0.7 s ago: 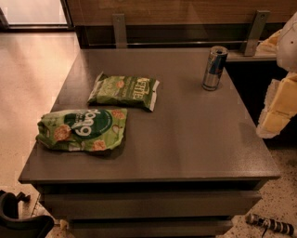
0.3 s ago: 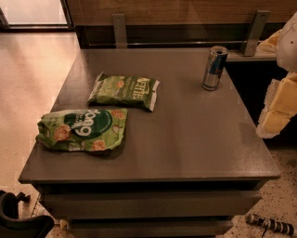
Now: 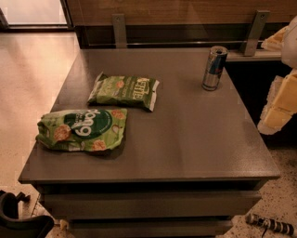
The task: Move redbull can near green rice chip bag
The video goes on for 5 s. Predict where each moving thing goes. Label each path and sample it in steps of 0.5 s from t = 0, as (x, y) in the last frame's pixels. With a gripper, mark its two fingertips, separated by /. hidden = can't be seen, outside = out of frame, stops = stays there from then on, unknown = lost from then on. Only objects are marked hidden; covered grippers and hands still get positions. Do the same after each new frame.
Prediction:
robot gripper: (264, 130)/(263, 45) (262, 117)/(278, 43) (256, 99)/(286, 38) (246, 86)/(285, 35) (233, 82)/(271, 40) (220, 78)/(257, 46) (211, 74)/(242, 49) (205, 69)/(226, 52) (203, 66)/(216, 55) (203, 64)/(211, 56) (199, 65)/(208, 56)

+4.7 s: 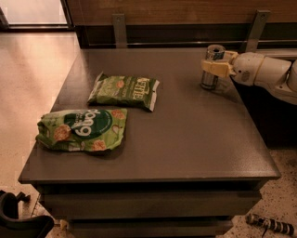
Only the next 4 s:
Red Bull can: (213, 67) (209, 68) (206, 69) (197, 78) (171, 108) (158, 123) (152, 128) (150, 128) (148, 126)
robot gripper: (203, 64)/(211, 56) (198, 65)/(207, 56) (193, 66)/(203, 56) (182, 76)/(193, 63) (156, 110)/(167, 93) (143, 127)/(153, 106) (137, 132)/(147, 111) (134, 132)/(145, 110) (132, 132)/(143, 109)

